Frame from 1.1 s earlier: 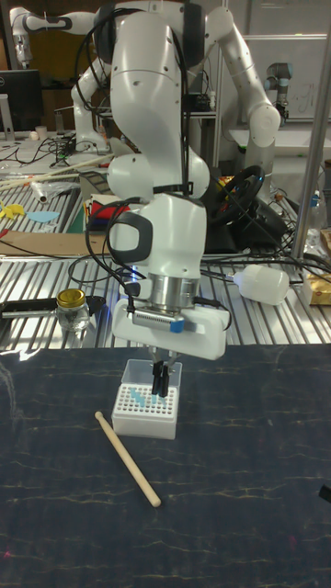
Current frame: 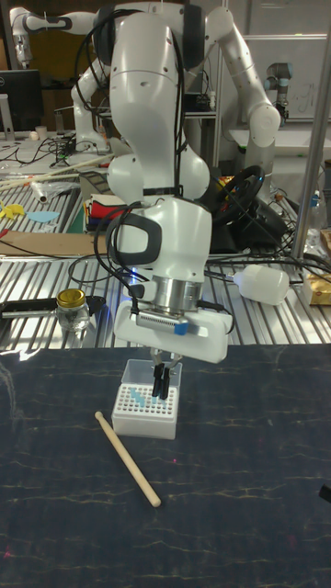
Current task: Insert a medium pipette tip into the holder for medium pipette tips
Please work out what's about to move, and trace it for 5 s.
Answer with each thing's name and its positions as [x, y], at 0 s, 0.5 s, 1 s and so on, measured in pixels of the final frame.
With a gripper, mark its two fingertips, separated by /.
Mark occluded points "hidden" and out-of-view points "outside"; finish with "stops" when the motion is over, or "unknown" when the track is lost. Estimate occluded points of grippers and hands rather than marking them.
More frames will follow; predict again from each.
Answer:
robot gripper with black fingers: [155, 396]/[164, 399] [155, 396]/[164, 399] [154, 396]/[163, 398] [153, 395]/[162, 398] [153, 395]/[162, 398] [154, 395]/[162, 398] [155, 397]/[163, 400] [156, 399]/[164, 402] [157, 401]/[165, 404] [152, 399]/[171, 406] [146, 397]/[178, 408]

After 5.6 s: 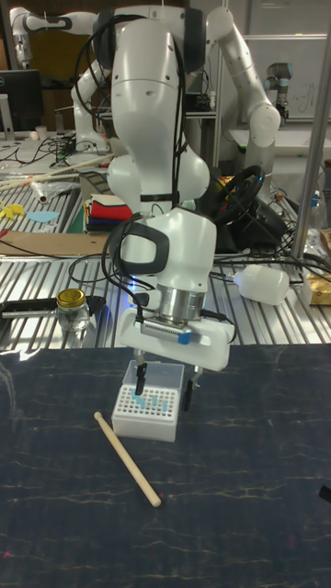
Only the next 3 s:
robot gripper with black fingers: [138, 395]/[186, 411] [139, 387]/[187, 403] [139, 374]/[188, 390] [138, 361]/[187, 375] [138, 348]/[187, 361] [135, 342]/[185, 354] [134, 339]/[184, 351]

